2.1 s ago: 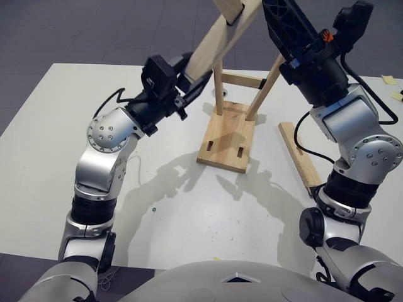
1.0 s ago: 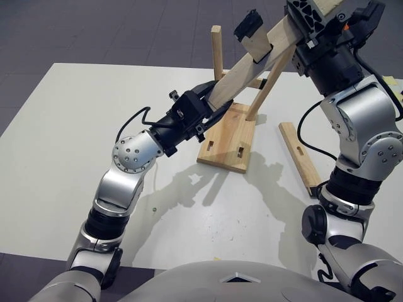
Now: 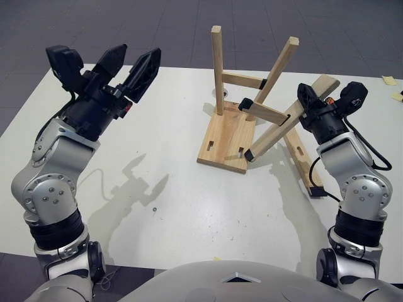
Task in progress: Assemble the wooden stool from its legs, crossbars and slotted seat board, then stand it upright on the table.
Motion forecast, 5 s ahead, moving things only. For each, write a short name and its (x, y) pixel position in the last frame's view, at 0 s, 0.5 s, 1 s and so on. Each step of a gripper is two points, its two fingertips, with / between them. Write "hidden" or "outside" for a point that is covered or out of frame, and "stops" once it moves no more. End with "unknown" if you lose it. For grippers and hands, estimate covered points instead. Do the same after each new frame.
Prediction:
wooden leg with crossbar: (286, 116) (280, 119) (283, 115) (284, 109) (278, 96) (280, 103) (275, 108) (275, 113) (277, 117) (276, 117) (274, 116)
left gripper: (126, 45)/(159, 48) (149, 60)/(183, 68) (160, 67)/(194, 77) (166, 70)/(200, 82) (173, 74)/(206, 86) (175, 77)/(207, 89) (175, 80)/(207, 92) (177, 82)/(209, 94) (178, 82)/(210, 95) (180, 87)/(211, 100) (181, 91)/(212, 106)
right gripper: (300, 84)/(314, 88) (293, 90)/(308, 93) (297, 81)/(313, 84) (295, 72)/(312, 75) (290, 54)/(307, 59) (290, 64)/(307, 67) (281, 71)/(298, 74) (278, 77)/(295, 78) (281, 86)/(297, 86) (280, 89)/(297, 88) (277, 87)/(294, 87)

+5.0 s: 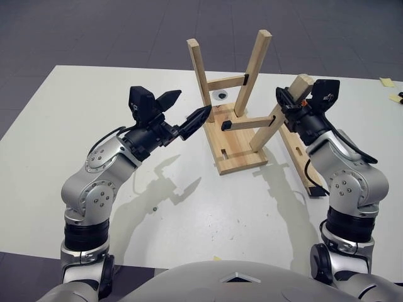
wooden leg with crossbar: (274, 116) (281, 106) (282, 106) (281, 111) stops
slotted wooden leg: (302, 159) (302, 159) (302, 159) (302, 159) (302, 159) (302, 158) (314, 141) (362, 55) (336, 19) (264, 32) (235, 42)
left gripper: (181, 91)/(212, 106) (187, 93)/(216, 110) (195, 96)/(224, 116) (196, 97)/(225, 117) (191, 97)/(221, 115) (188, 99)/(218, 115) (183, 97)/(213, 108) (156, 66)/(186, 58) (159, 12)/(202, 10) (190, 0)/(231, 0) (214, 0)/(239, 0)
right gripper: (277, 87)/(294, 87) (298, 52)/(315, 56) (312, 0)/(343, 0) (290, 11)/(321, 23) (366, 31)/(385, 31) (290, 158)/(315, 155) (305, 154)/(323, 149) (346, 91)/(369, 87) (318, 20)/(349, 15) (256, 54)/(284, 42) (230, 79)/(255, 64)

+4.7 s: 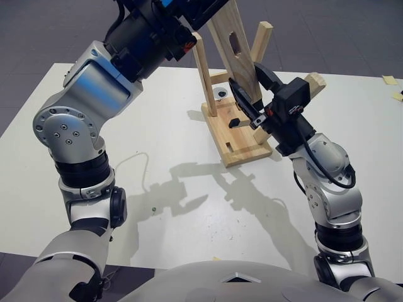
slotted wooden seat board with two legs and crossbar: (234, 103) (234, 103) (234, 103) (232, 103) (223, 104) stops
wooden leg with crossbar: (282, 111) (282, 111) (282, 111) (275, 113) (241, 122) (237, 123) (234, 123) (230, 124) (229, 124) stops
slotted wooden leg: (233, 41) (236, 43) (209, 26) (185, 20) (172, 58) (169, 66) (166, 75) (165, 85) (171, 97) (173, 99) (174, 100)
left gripper: (205, 0)/(242, 0) (220, 0)/(237, 0) (177, 0)/(196, 0) (145, 5)/(165, 6) (162, 29)/(178, 33) (156, 39)/(171, 41) (149, 49)/(164, 50) (146, 60)/(160, 59) (154, 74)/(168, 73) (158, 77)/(172, 77) (160, 78)/(173, 79)
right gripper: (229, 78)/(254, 62) (230, 80)/(256, 65) (270, 37)/(306, 29) (294, 19)/(338, 13) (262, 107)/(294, 79) (252, 111)/(277, 88) (241, 115)/(261, 96) (232, 118)/(247, 103) (230, 118)/(245, 103) stops

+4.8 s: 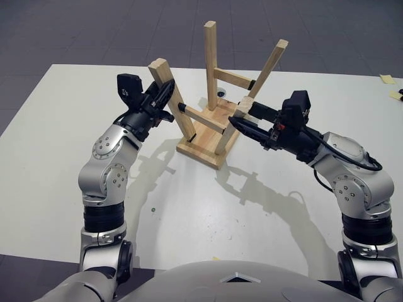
slotted wooden seat board with two legs and crossbar: (224, 104) (223, 103) (222, 102) (220, 101) (222, 102) (234, 107) (268, 128) (274, 130) (259, 126) stops
wooden leg with crossbar: (227, 124) (225, 123) (224, 122) (222, 121) (224, 121) (236, 127) (256, 156) (260, 165) (233, 150) (232, 149) (238, 150)
slotted wooden leg: (174, 100) (173, 99) (171, 98) (170, 98) (172, 98) (183, 101) (209, 113) (215, 115) (196, 109) stops
left gripper: (161, 79)/(174, 79) (159, 78)/(172, 78) (158, 77)/(171, 78) (156, 77)/(169, 77) (158, 77)/(172, 78) (171, 80)/(184, 81) (201, 90)/(215, 95) (209, 96)/(223, 104) (184, 102)/(199, 109) (183, 17)/(214, 18) (197, 20)/(234, 32)
right gripper: (229, 118)/(244, 103) (226, 117)/(242, 102) (224, 116)/(240, 101) (222, 116)/(238, 100) (234, 93)/(251, 80) (271, 18)/(291, 15) (218, 106)/(236, 89) (229, 107)/(247, 97) (263, 29)/(283, 25) (261, 6)/(280, 8) (249, 21)/(263, 20)

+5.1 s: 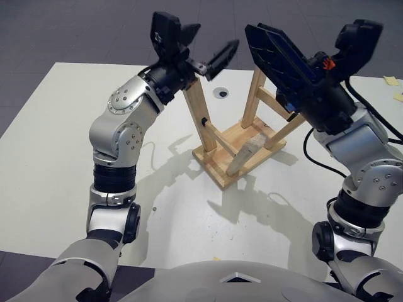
slotted wooden seat board with two legs and crossbar: (259, 126) (261, 118) (263, 109) (264, 107) (265, 105) (268, 93) (268, 90) (268, 90) (259, 91) (241, 93) (226, 94)
wooden leg with crossbar: (239, 150) (252, 139) (265, 127) (268, 125) (271, 123) (290, 108) (294, 104) (294, 104) (272, 105) (224, 104) (190, 99)
slotted wooden leg: (198, 110) (207, 104) (215, 99) (217, 98) (219, 97) (235, 93) (239, 92) (239, 92) (222, 87) (190, 77) (181, 68)
left gripper: (200, 25)/(239, 40) (163, 15)/(203, 22) (126, 5)/(167, 4) (159, 55)/(194, 68) (160, 74)/(195, 88) (158, 75)/(193, 89) (156, 71)/(196, 80) (156, 64)/(203, 69) (182, 64)/(222, 78) (183, 63)/(214, 87) (140, 56)/(174, 76)
right gripper: (246, 26)/(259, 24) (280, 19)/(306, 15) (313, 11)/(353, 6) (294, 101)/(333, 90) (265, 129)/(298, 113) (272, 132)/(301, 114) (296, 122)/(333, 115) (318, 107)/(364, 112) (293, 101)/(340, 102) (235, 114)/(276, 105) (219, 125)/(246, 110)

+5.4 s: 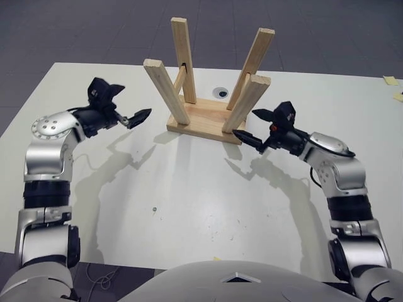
slotted wooden seat board with two legs and crossbar: (211, 94) (212, 105) (213, 116) (222, 127) (226, 131) (227, 132) (226, 135) (224, 138) (229, 107) (234, 70) (242, 67)
wooden leg with crossbar: (169, 91) (170, 89) (170, 87) (190, 81) (198, 84) (198, 85) (194, 90) (190, 94) (186, 70) (196, 60) (218, 59)
slotted wooden leg: (185, 60) (185, 75) (185, 90) (199, 108) (202, 121) (200, 122) (197, 125) (193, 129) (191, 113) (196, 109) (199, 91)
left gripper: (125, 87)/(152, 109) (143, 98)/(165, 116) (161, 109)/(178, 122) (178, 115)/(186, 119) (132, 59)/(141, 58) (122, 46)/(130, 44) (153, 94)/(163, 100) (185, 143)/(195, 157) (178, 103)/(193, 108) (182, 55)/(190, 45) (89, 50)/(122, 40)
right gripper: (232, 131)/(252, 111) (234, 133)/(251, 119) (235, 135)/(250, 126) (249, 120)/(260, 118) (263, 95)/(272, 96) (285, 87)/(293, 88) (266, 124)/(276, 117) (247, 161)/(260, 147) (269, 115)/(278, 115) (297, 48)/(294, 62) (310, 75)/(337, 95)

